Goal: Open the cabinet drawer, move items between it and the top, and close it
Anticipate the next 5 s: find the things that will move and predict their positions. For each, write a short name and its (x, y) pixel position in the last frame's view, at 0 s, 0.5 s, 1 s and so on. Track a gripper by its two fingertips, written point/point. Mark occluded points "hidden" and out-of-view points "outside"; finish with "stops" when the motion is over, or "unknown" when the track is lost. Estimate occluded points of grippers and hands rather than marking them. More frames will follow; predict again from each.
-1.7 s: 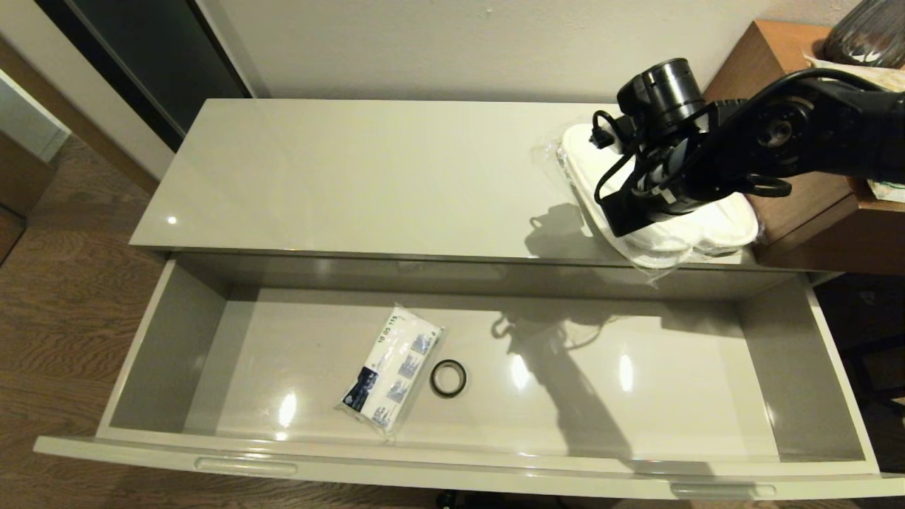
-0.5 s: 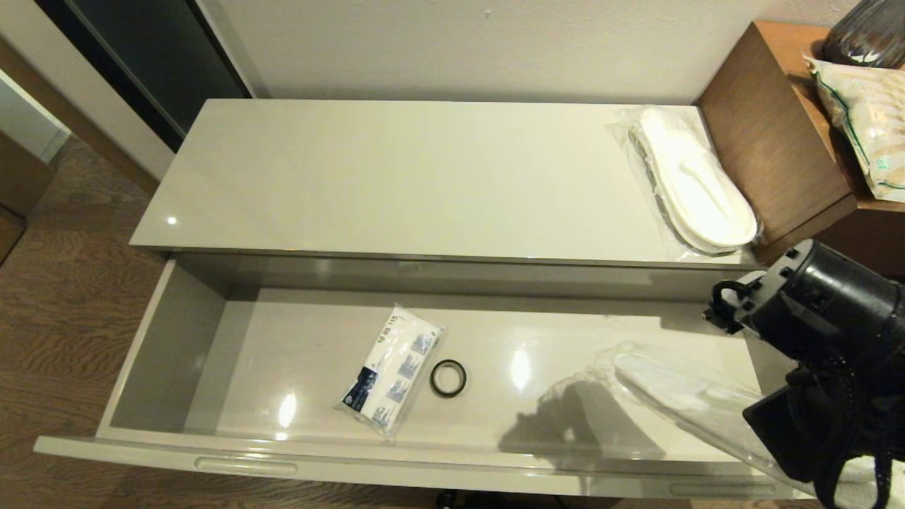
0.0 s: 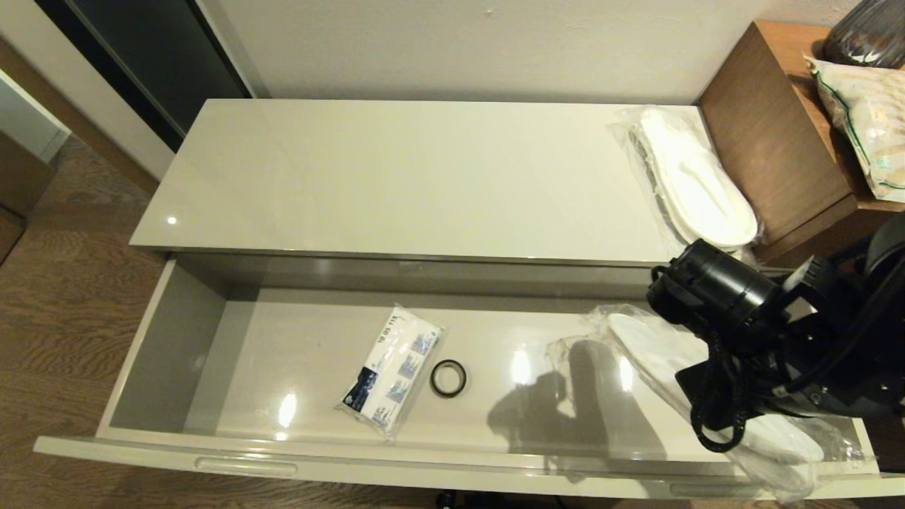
white wrapped slippers: (711, 396) (644, 380) (612, 373) stops
white wrapped slippers: (692, 182) (692, 182) (692, 182) (693, 182) (701, 183) (706, 195) (716, 224) (724, 218) (721, 217) (672, 244) (591, 310)
robot's right gripper: (717, 383)/(719, 382) (657, 346)/(682, 335) (641, 294)/(700, 268) (655, 190)/(723, 166) (692, 206)/(744, 188) (703, 215)/(739, 202) (709, 235)/(748, 224) (717, 231)/(745, 224) (717, 222)/(735, 217) (670, 249)/(688, 242) (576, 312)/(593, 304)

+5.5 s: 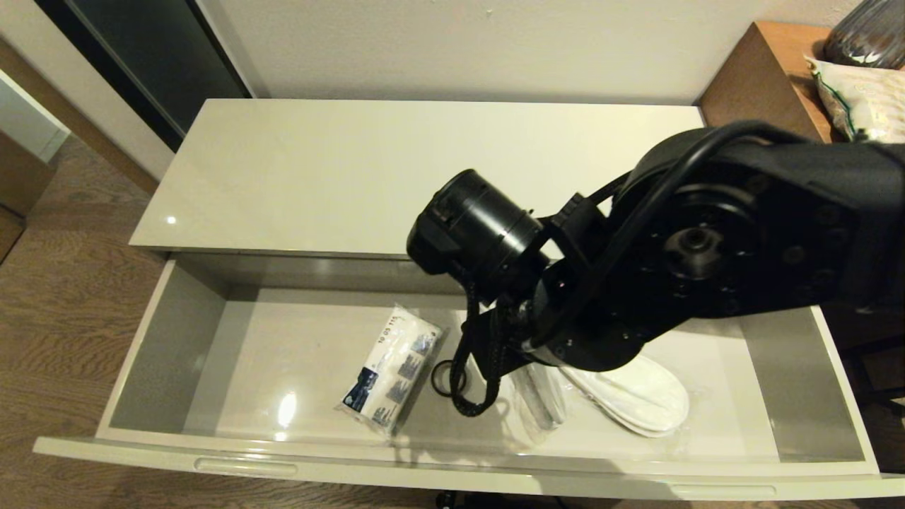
white wrapped slippers: (515, 342) (463, 343) (452, 355) (448, 362) stops
robot's right gripper: (499, 335)/(514, 327) (463, 371)/(475, 364) (455, 385)/(472, 374) (451, 395)/(498, 365) (548, 453)/(610, 409) outside outside (672, 502)/(675, 502) (695, 479)/(698, 479) (720, 483)/(723, 484) (693, 490)/(696, 491)

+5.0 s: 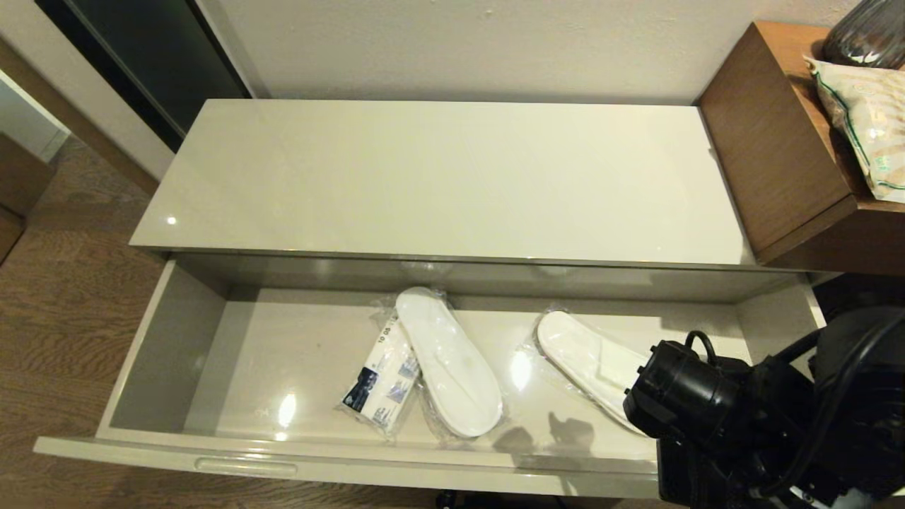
white wrapped slippers: (612, 373) (612, 373) (612, 373) (612, 373) (602, 324) hidden hidden hidden hidden hidden hidden
white wrapped slippers: (448, 362) (448, 362) (448, 362) (448, 362) (450, 314) hidden hidden hidden hidden hidden hidden
glossy cabinet drawer: (484, 376) (484, 376) (484, 376) (484, 376) (485, 345) (488, 305) (489, 290) stops
white and blue tissue pack: (392, 369) (392, 369) (392, 369) (392, 369) (397, 323) hidden hidden hidden hidden hidden hidden
robot's right gripper: (693, 490)/(696, 491) outside outside outside (618, 432)/(620, 433) (627, 313)/(629, 314) (655, 329)/(657, 329) (711, 344)/(714, 344) (765, 318)/(768, 318) (837, 350)/(840, 351) outside

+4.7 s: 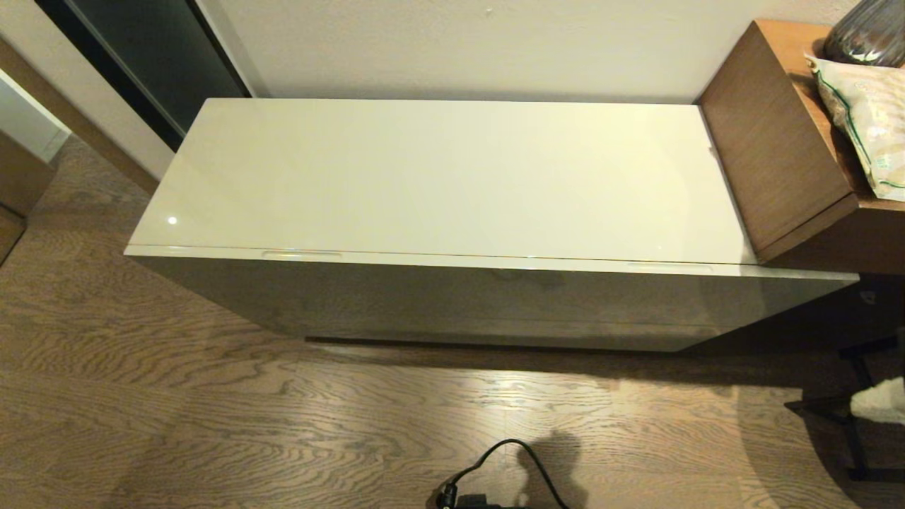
robot's right gripper: (855, 408)/(858, 409) outside stops

